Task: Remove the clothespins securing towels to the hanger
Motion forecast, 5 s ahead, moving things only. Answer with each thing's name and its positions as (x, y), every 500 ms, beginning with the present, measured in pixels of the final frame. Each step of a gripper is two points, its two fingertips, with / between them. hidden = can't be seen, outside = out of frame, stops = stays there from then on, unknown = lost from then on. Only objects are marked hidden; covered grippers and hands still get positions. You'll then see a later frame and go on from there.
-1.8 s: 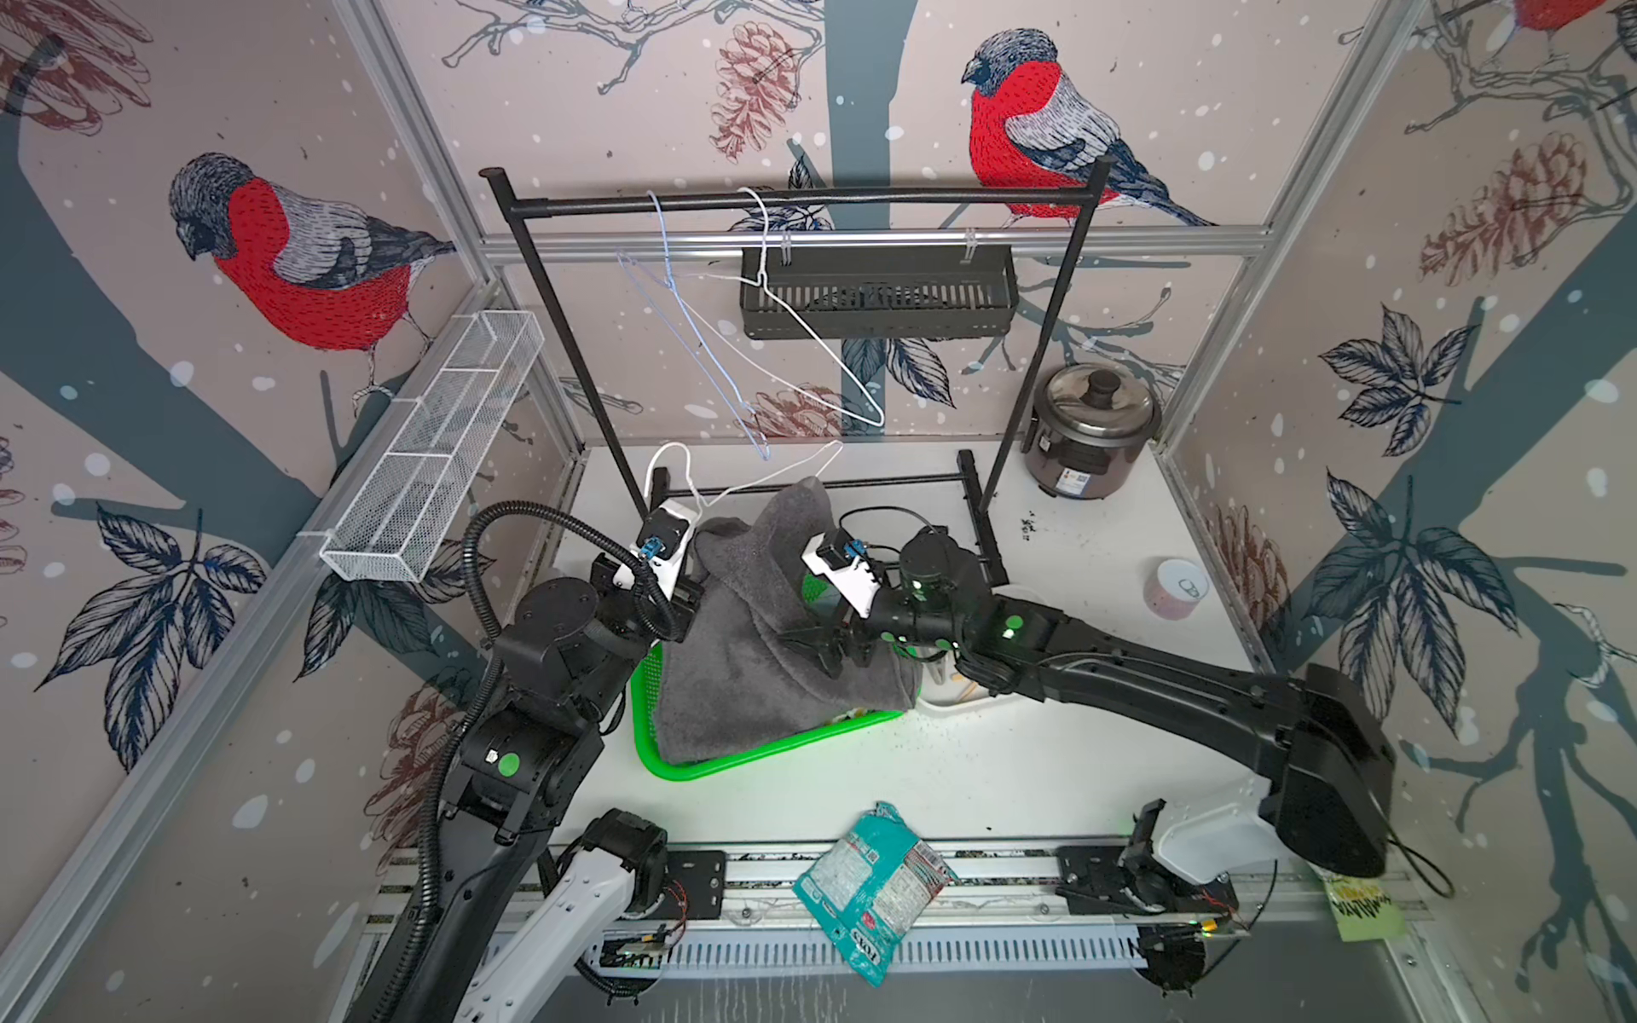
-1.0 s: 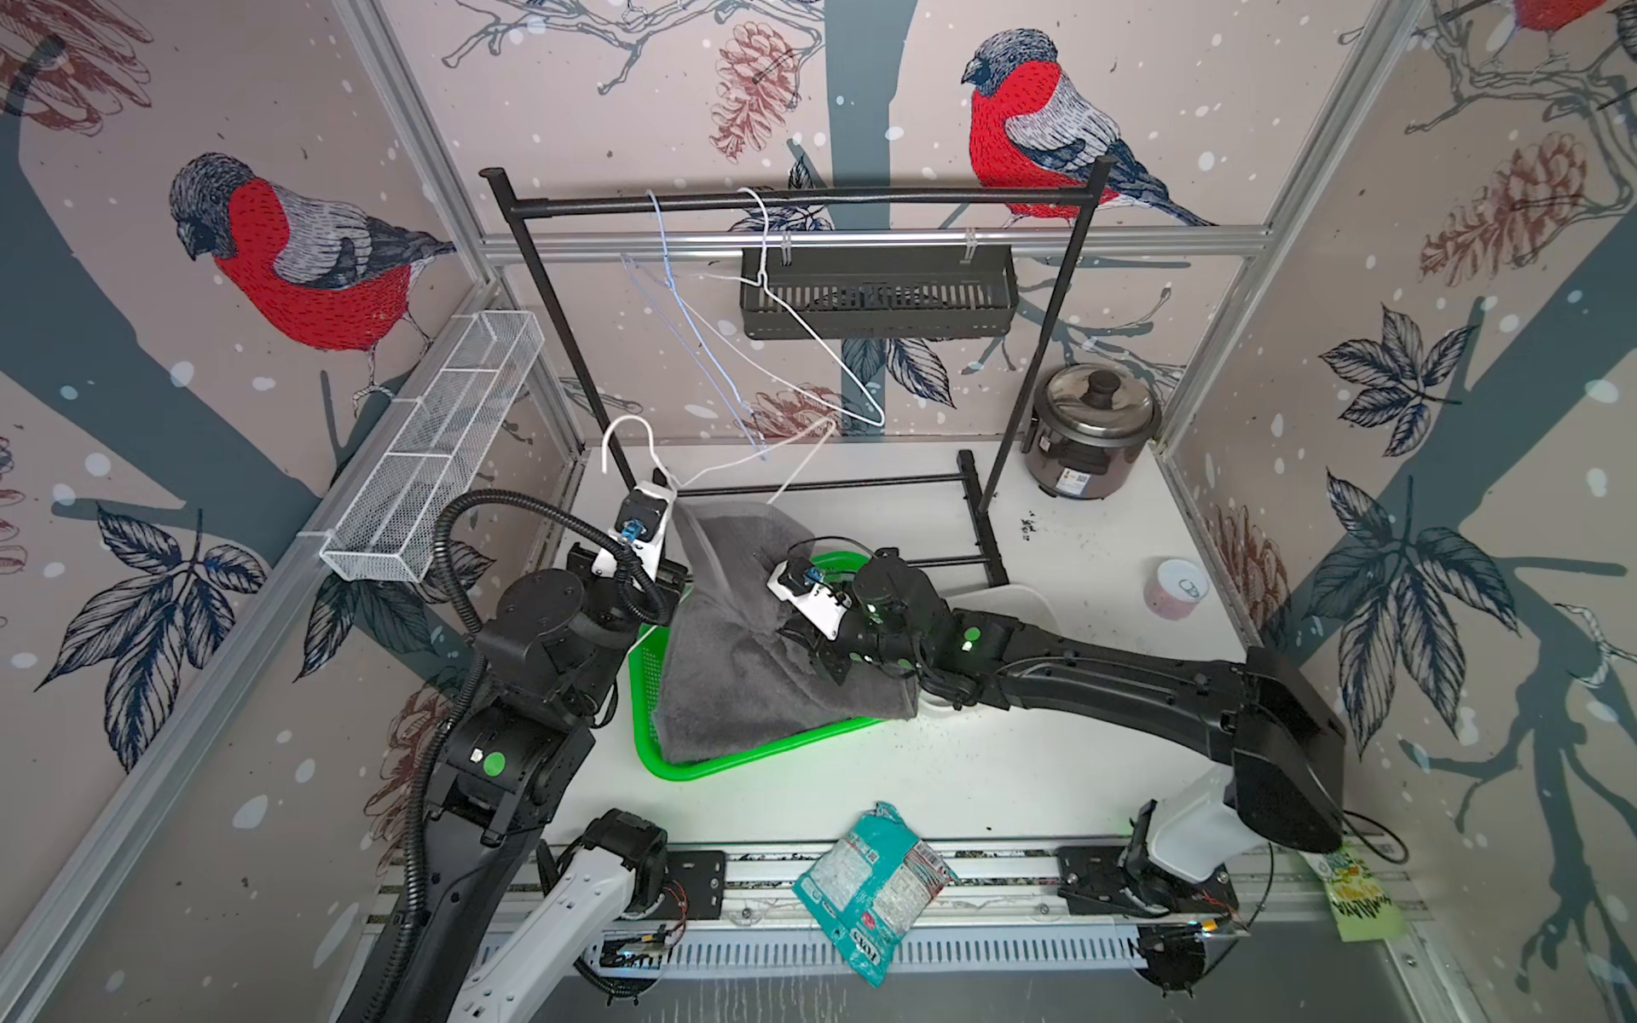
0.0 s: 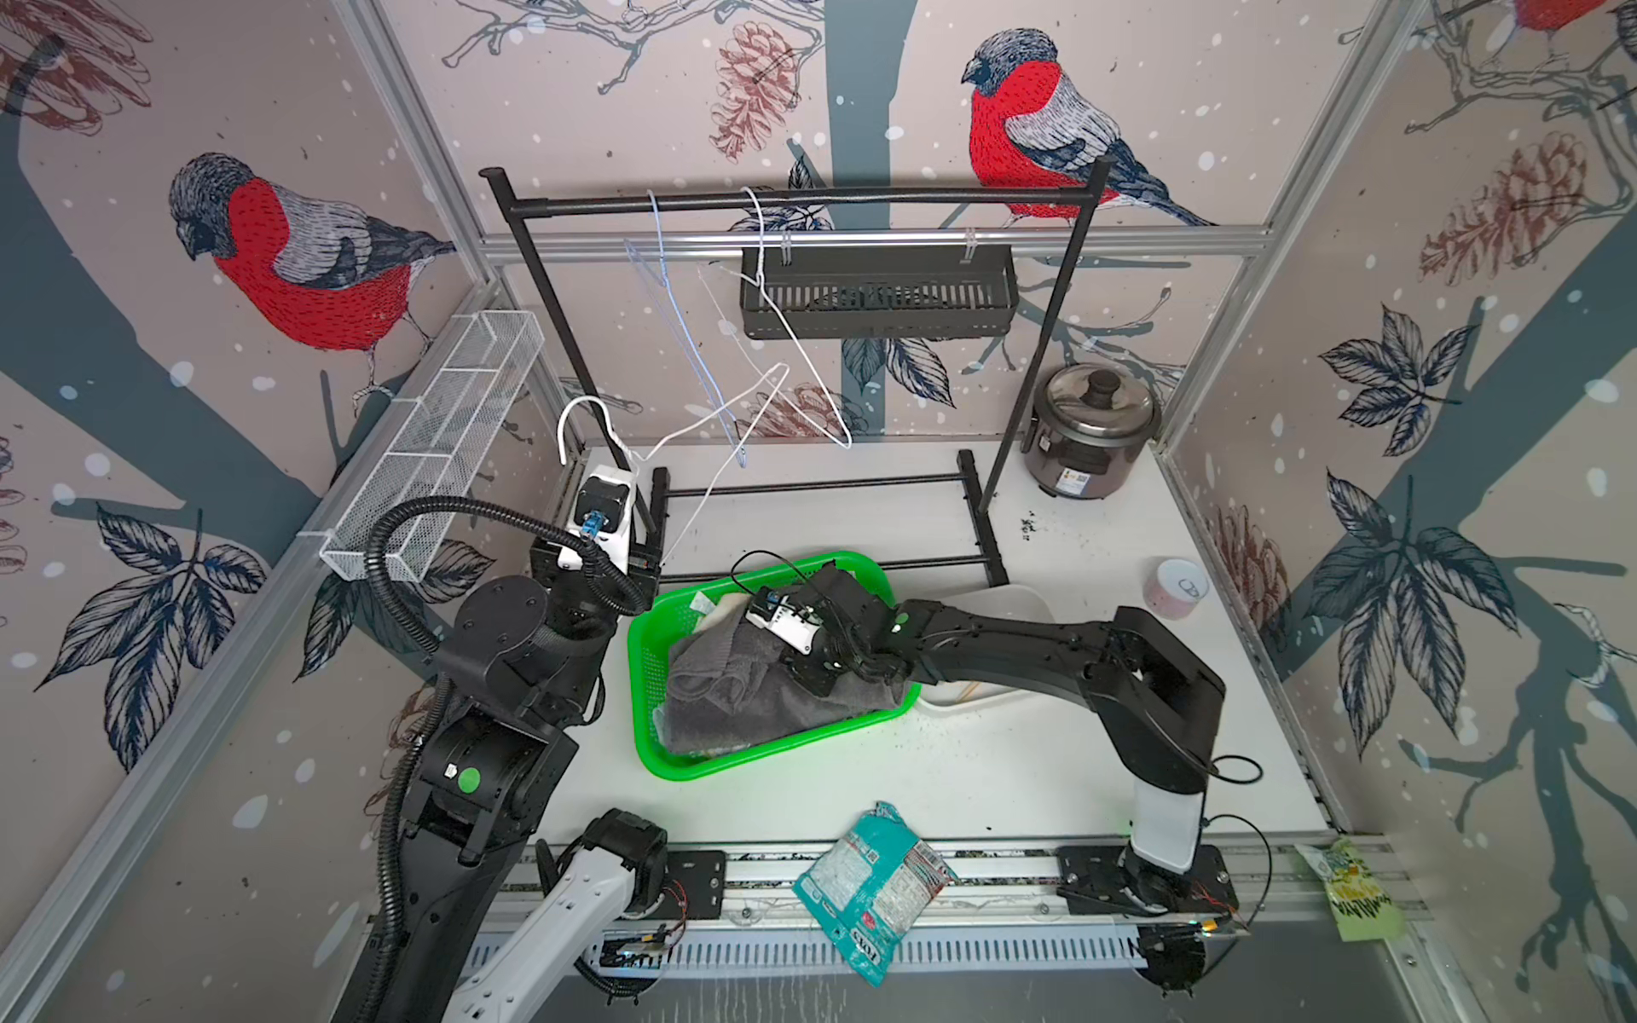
white wire hanger: (678, 455) (690, 472) (702, 489) (714, 506) (780, 565) (812, 589) (821, 592) (824, 590) (841, 574) (878, 540) (911, 483)
robot's left gripper: (630, 489)/(633, 490) (635, 492)/(639, 493) (640, 500)/(643, 501) (657, 534)/(660, 535) (728, 562)/(730, 565) (762, 583)/(763, 586) (769, 586)/(770, 589) (772, 586)/(774, 589) (750, 559)/(780, 609) (673, 521)/(745, 573) (568, 539)/(659, 546)
robot's right gripper: (781, 661)/(783, 657) (783, 665)/(790, 653) (792, 653)/(812, 619) (859, 618)/(894, 571) (930, 588)/(973, 513) (911, 607)/(927, 521) (883, 618)/(886, 559) (873, 594)/(874, 589) (888, 583)/(889, 580) (926, 584)/(927, 581) (978, 535)/(980, 533)

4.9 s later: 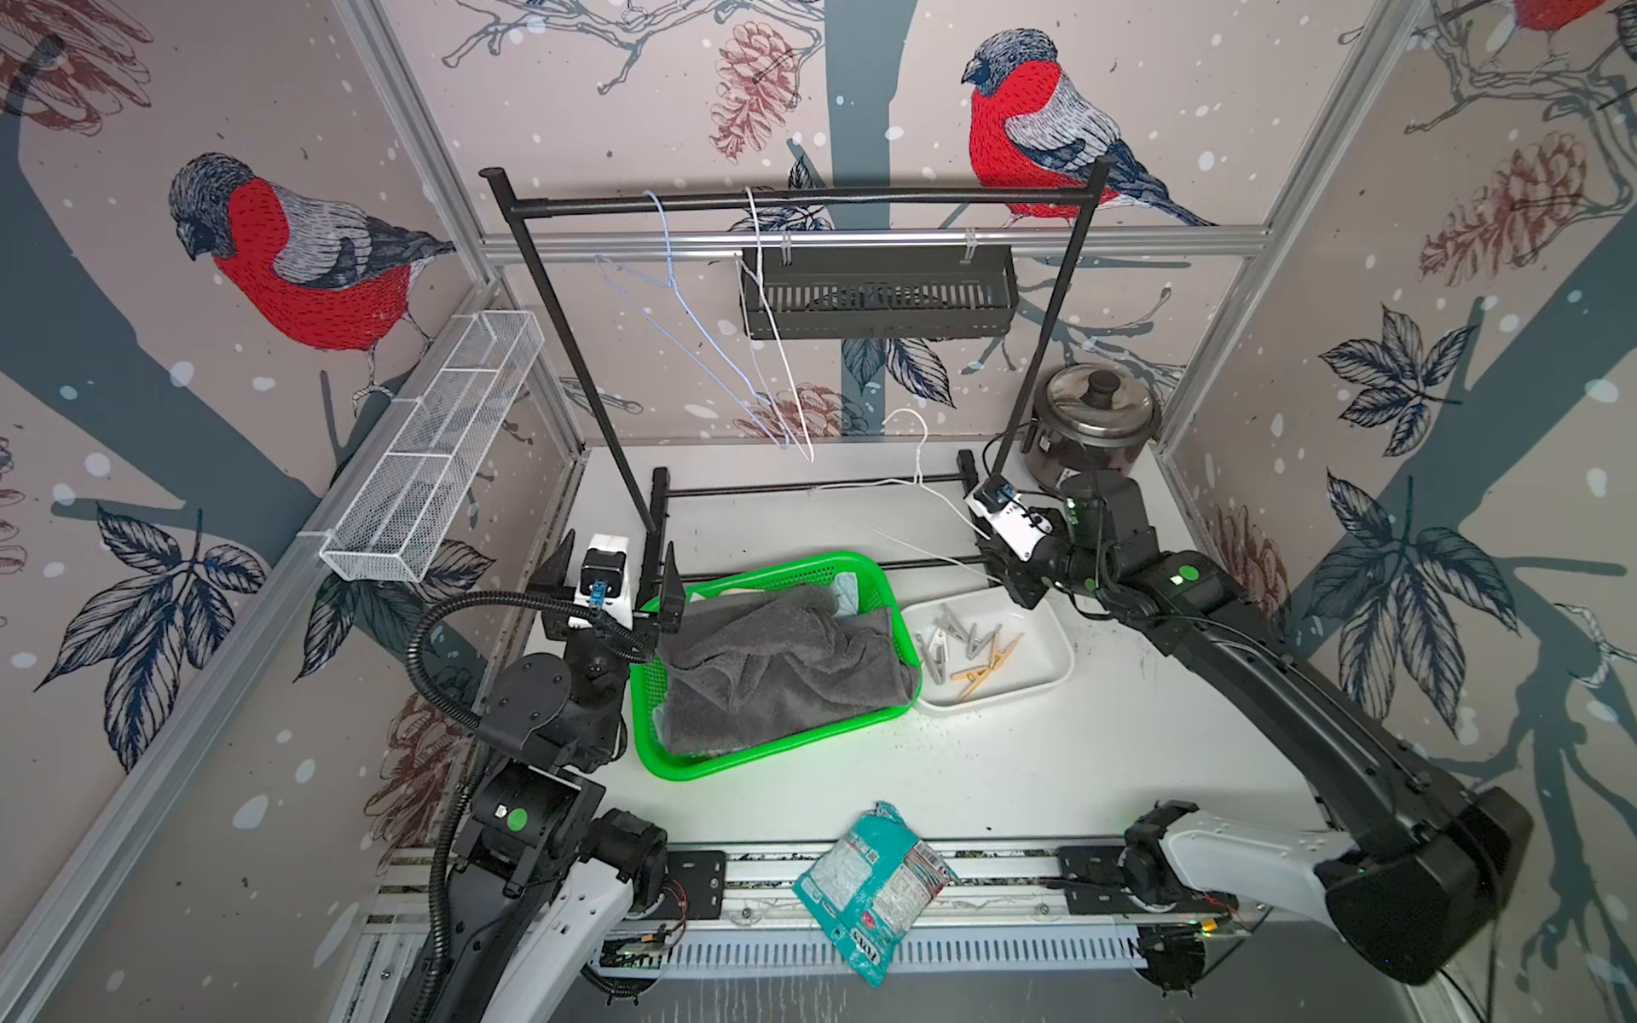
white wire hanger: (913, 506) (904, 391) (897, 310) (900, 297) (909, 309) (913, 318) stops
robot's left gripper: (578, 532)/(669, 544) (557, 549)/(650, 551) (555, 552)/(648, 553) (553, 552)/(647, 553) (553, 551)/(647, 553) (555, 553)/(646, 546) (556, 588)/(636, 559) (549, 605)/(623, 566) (519, 626)/(587, 583) (546, 611)/(612, 576) (596, 599)/(659, 578)
robot's right gripper: (980, 548)/(982, 546) (971, 444)/(974, 442) (948, 362)/(951, 361) (939, 354)/(941, 353) (931, 380)/(970, 358) (986, 389)/(1060, 356) (1103, 458)/(1194, 454) (1135, 535)/(1214, 556) (1124, 565)/(1196, 588) (1114, 543)/(1184, 558) (1110, 535)/(1181, 547)

